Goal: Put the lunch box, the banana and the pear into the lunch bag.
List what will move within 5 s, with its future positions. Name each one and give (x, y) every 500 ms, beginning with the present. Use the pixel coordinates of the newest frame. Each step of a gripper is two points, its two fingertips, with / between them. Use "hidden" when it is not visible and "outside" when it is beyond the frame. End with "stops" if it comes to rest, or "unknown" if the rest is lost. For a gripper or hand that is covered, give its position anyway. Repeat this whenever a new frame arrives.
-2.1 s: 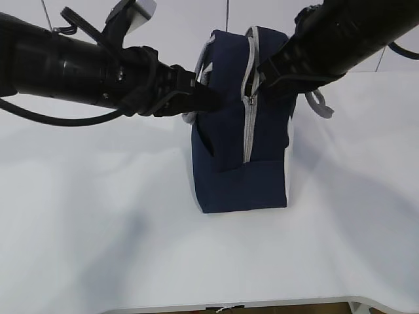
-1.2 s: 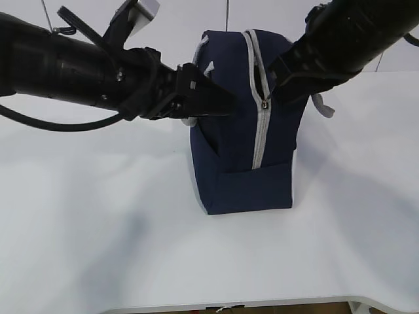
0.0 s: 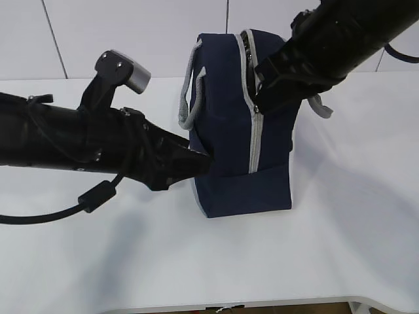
robot's left gripper: (190, 150)/(208, 165) (209, 134)/(226, 148) (219, 142)/(220, 142) (219, 142)/(219, 142) (221, 137)/(221, 137) (221, 136)/(221, 136) (220, 136)/(220, 136) (221, 136)/(221, 136) (221, 136)/(221, 136) (222, 136)/(222, 136) (212, 137)/(212, 137)
robot's right gripper: (261, 107)/(262, 106) (260, 108)/(261, 108) (261, 111)/(262, 110) (267, 100)/(268, 99) (276, 63)/(277, 63) (269, 49)/(270, 48) (259, 25)/(261, 24) (255, 15)/(256, 14) (251, 11)/(252, 10) (251, 18)/(252, 17) (268, 36)/(269, 35)

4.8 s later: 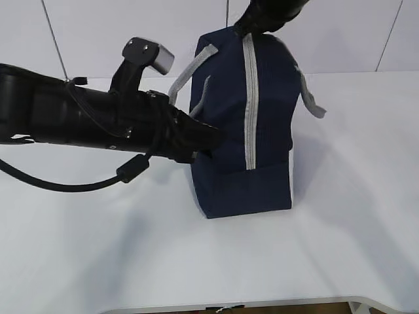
navy and white lunch bag: (243, 122) (234, 126) (224, 130) (220, 138) (219, 143) (217, 144) (214, 143) (210, 142) (212, 143) (211, 143) (208, 143)
robot's left gripper: (220, 138)/(220, 138) (184, 125)/(184, 125) (151, 112)/(151, 112) (142, 109)/(142, 109) (142, 108)/(142, 108) (142, 108)/(142, 108) (136, 109)/(136, 109) (133, 109)/(133, 110) (133, 110)/(133, 110) (129, 110)/(129, 110) (128, 110)/(128, 110)
robot's right gripper: (261, 28)/(261, 28) (288, 45)/(289, 44) (290, 34)/(291, 34) (292, 70)/(293, 69) (298, 82)/(299, 82) (298, 81)/(299, 82) (267, 97)/(268, 98) (298, 82)/(299, 83) (312, 86)/(313, 87) (313, 118)/(314, 119) (305, 145)/(307, 145)

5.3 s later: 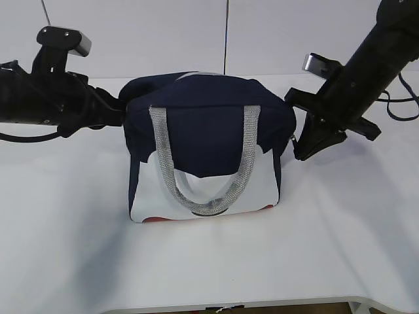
robot's left gripper: (128, 110)/(128, 110) (126, 110)/(126, 110) (125, 111)/(125, 111) (123, 115)/(128, 119) (109, 102)/(120, 118) (85, 112)/(87, 136) (21, 89)/(24, 116) outside outside outside outside
robot's right gripper: (301, 157)/(302, 157) (293, 153)/(299, 154) (295, 118)/(316, 119) (307, 104)/(324, 100) (316, 87)/(335, 82) (342, 62)/(362, 53) (365, 27)/(387, 17) outside outside outside outside

